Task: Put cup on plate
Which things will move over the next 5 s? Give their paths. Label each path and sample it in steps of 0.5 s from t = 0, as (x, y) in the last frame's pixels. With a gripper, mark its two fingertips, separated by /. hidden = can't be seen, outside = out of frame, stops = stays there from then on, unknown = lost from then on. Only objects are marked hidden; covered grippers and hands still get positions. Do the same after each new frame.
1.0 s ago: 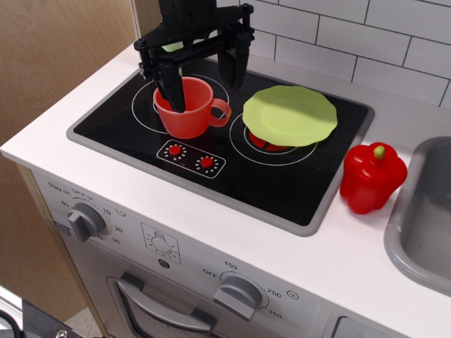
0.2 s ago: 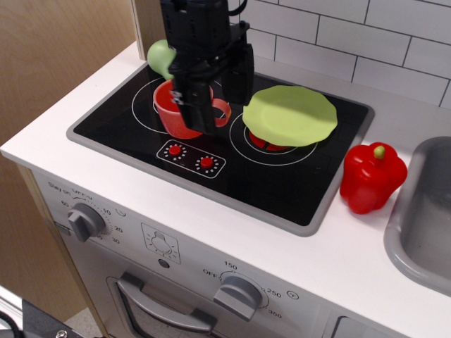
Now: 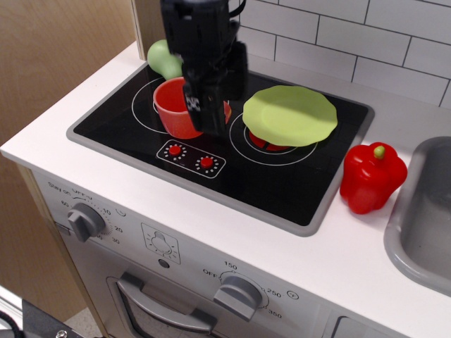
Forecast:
red cup: (187, 107) (187, 107) (187, 107) (187, 107) (186, 106) (193, 106) (214, 89) (246, 82) (268, 87) (278, 95) (281, 96)
black gripper: (214, 134)/(235, 99) (231, 124)/(249, 87) (233, 123)/(249, 89) (221, 125)/(235, 95) (223, 125)/(229, 114) (230, 125)/(237, 114) (252, 108)/(259, 98) (282, 102)/(289, 92) (302, 106)/(310, 96) (307, 118)/(323, 100) (304, 126)/(332, 96)

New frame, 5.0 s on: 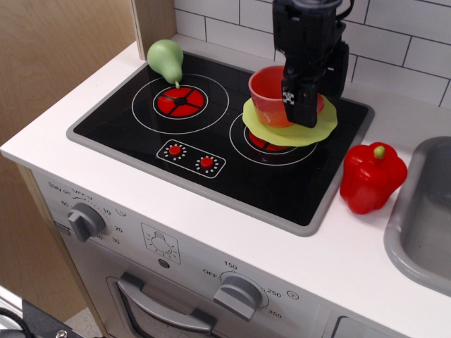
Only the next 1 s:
black gripper: (304, 126)/(332, 96) (305, 137)/(338, 104) (288, 160)/(331, 127)

